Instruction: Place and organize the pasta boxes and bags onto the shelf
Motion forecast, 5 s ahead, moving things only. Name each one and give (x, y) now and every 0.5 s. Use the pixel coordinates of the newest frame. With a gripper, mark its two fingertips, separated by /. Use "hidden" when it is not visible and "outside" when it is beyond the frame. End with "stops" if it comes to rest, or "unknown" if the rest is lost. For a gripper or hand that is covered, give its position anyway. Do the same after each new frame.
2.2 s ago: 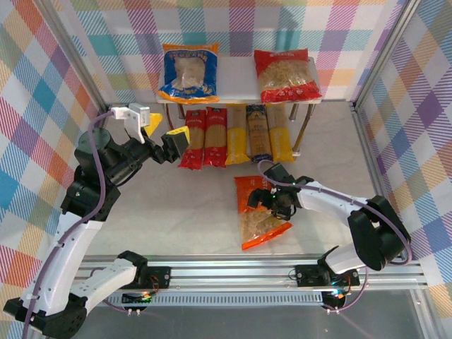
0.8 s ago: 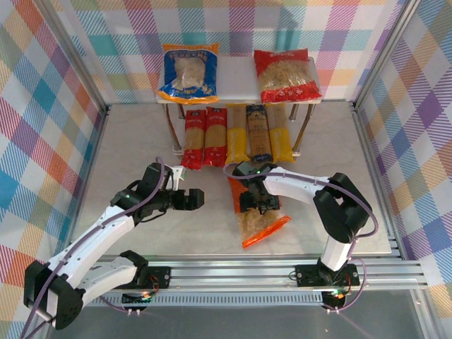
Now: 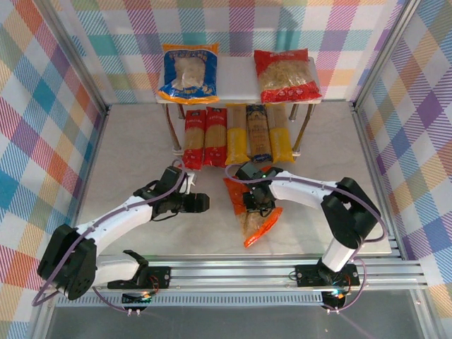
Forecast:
orange pasta bag: (254, 206) (259, 213) (249, 162) (239, 112) (238, 72) (248, 54) (247, 58) (243, 63) (240, 69) stops
robot's right gripper: (252, 210)/(256, 210) (259, 211)/(263, 211) (261, 199)/(265, 198) (248, 132)/(252, 131) (224, 75)/(229, 73) (242, 59)/(247, 58) (239, 63)/(243, 63) (236, 63)/(240, 64) (228, 57)/(245, 59) (249, 61)/(261, 62) (265, 74)/(275, 79)

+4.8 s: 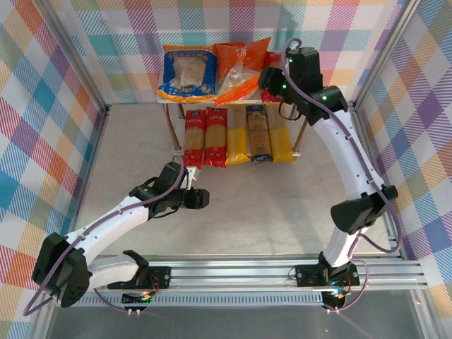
orange pasta bag: (239, 71) (239, 71) (239, 71) (239, 75) (239, 79) (239, 82) (240, 81) (242, 80) (242, 83) stops
robot's left gripper: (195, 197)/(208, 198) (194, 197)/(207, 199) (194, 197)/(207, 199) (194, 197)/(206, 198) (194, 197)/(207, 199) (225, 169)/(234, 169) (243, 139)/(251, 138) (248, 123)/(255, 121) (250, 124)/(257, 122) (233, 144)/(246, 145) (227, 152)/(241, 154)
robot's right gripper: (263, 77)/(275, 81) (259, 74)/(268, 80) (257, 72)/(263, 77) (261, 78)/(262, 78) (260, 92)/(260, 92) (262, 90)/(262, 90) (262, 90)/(263, 90) (265, 90)/(265, 90) (265, 80)/(278, 82) (254, 62)/(261, 62) (249, 70)/(253, 70)

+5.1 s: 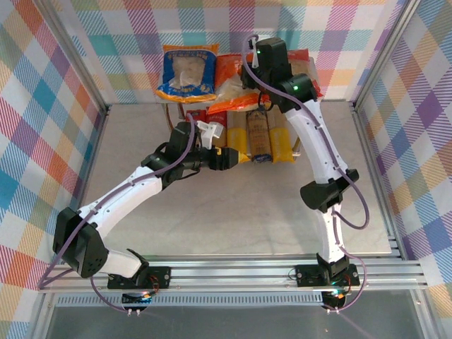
robot's left gripper: (225, 153)/(239, 155) (216, 158)/(230, 160) (213, 159)/(227, 162) (210, 161)/(224, 164) (203, 164)/(218, 166) (197, 164)/(213, 165) (188, 165)/(205, 166) (158, 165)/(183, 164) (134, 173)/(159, 166) (138, 173)/(162, 169) (145, 169)/(169, 168)
robot's right gripper: (247, 70)/(251, 69) (244, 64)/(249, 64) (241, 62)/(252, 62) (238, 54)/(238, 54) (222, 71)/(222, 71) (217, 77)/(227, 76) (226, 52)/(240, 50) (299, 128)/(320, 126) (322, 184)/(352, 189) (315, 178)/(343, 186) (312, 171)/(336, 177)

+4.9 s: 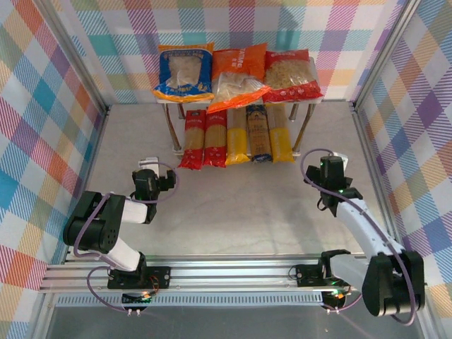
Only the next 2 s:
robot's right gripper: (314, 172)/(338, 180) (317, 165)/(340, 172) (302, 165)/(325, 166) stops

